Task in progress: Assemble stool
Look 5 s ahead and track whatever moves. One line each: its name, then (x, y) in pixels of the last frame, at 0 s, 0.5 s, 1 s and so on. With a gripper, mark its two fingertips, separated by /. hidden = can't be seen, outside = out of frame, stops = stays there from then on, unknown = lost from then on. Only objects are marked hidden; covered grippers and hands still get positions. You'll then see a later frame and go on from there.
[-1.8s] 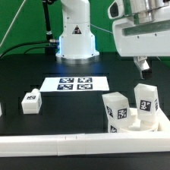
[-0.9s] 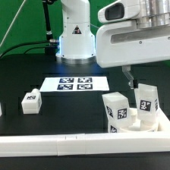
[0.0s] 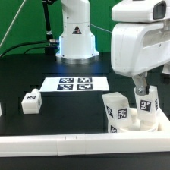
white stool leg: (147, 104) (147, 104) (146, 105) (146, 105) (150, 106) (151, 107) (152, 108) (153, 108) stops
white stool leg: (118, 110) (118, 110) (113, 109) (113, 109) (115, 109) stops
gripper: (145, 93)/(164, 84) (138, 111)/(156, 100) (141, 108)/(153, 104) (138, 107)/(155, 106) (141, 105)/(158, 109) (143, 104)/(157, 110) (154, 105)/(154, 112) (156, 103)/(156, 115) (156, 91)/outside (148, 91)/outside (142, 91)/outside

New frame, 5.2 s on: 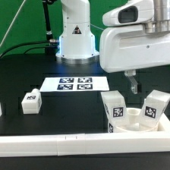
white stool leg: (154, 109) (154, 109) (154, 109) (154, 109) (152, 110) (148, 110) (145, 110) (144, 110) stops
gripper: (141, 92)/outside (153, 104)/outside (148, 106)/(164, 96) (150, 104)/(162, 100) (145, 104)/(162, 102) (139, 102)/(158, 104) (138, 101)/(154, 105) (141, 99)/(146, 105) (146, 97)/(144, 105) (148, 83)/(164, 92) (145, 84)/outside

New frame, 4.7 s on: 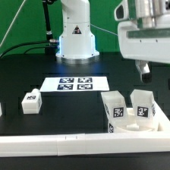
white stool leg: (143, 109) (143, 109) (143, 109) (143, 109) (143, 109) (144, 109) (147, 109) (150, 108) (152, 108) (151, 109) (154, 110)
white stool leg: (115, 108) (115, 108) (115, 108) (115, 108) (115, 108) (115, 108) (116, 108) (117, 109) (119, 111) (120, 111) (119, 110)
gripper: (149, 83)/outside (140, 86)/outside (139, 90)/outside (146, 92)/outside (143, 93)/(160, 84) (143, 115)/(158, 104) (145, 111)/(156, 107) (141, 110)/(158, 110) (144, 107)/(161, 111) (147, 106)/(158, 113) (152, 107)/(152, 114)

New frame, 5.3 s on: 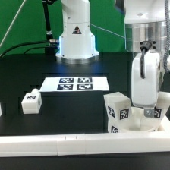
gripper: (153, 107)/(151, 114) (153, 107)/(148, 114) (154, 108)/(148, 112) (155, 107)/(147, 114) (159, 81)/(165, 85) (156, 86)/outside (153, 84)/outside (147, 86)/outside (146, 87)/outside (155, 94)/(162, 88) (146, 99)/(150, 91)

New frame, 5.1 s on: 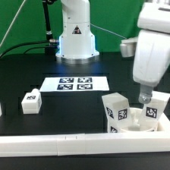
white stool leg: (153, 110) (153, 110) (151, 108) (143, 110) (135, 113) (125, 113) (124, 113) stops
white stool leg: (117, 110) (117, 110) (116, 104) (114, 101) (112, 99) (120, 96) stops
round white stool seat: (133, 125) (133, 125) (131, 122) (129, 122) (128, 123) (133, 124) stops
gripper: (147, 101)/(153, 92) (160, 110)/(167, 99) (159, 107)/(165, 102) (135, 110)/(150, 109) (123, 112)/(142, 113) (117, 112)/(134, 116) (114, 110)/(129, 116) (109, 108)/(135, 118) (106, 108)/(133, 119) (104, 107)/(131, 118) (85, 102)/(113, 111)

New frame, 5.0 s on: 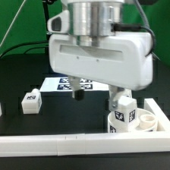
white stool leg: (32, 102) (32, 102) (32, 102) (32, 102) (32, 102) (32, 102) (32, 102) (33, 102) (34, 101) (37, 90) (52, 74)
gripper: (85, 102)/(113, 111) (40, 94)/(71, 98) (41, 97)/(75, 97) (9, 102)/(40, 99) (12, 101)/(42, 97) (16, 99)/(44, 98) (18, 100)/(44, 100) (23, 100)/(39, 100) (24, 100)/(37, 100) (34, 71)/(49, 71) (44, 72)/(60, 72)

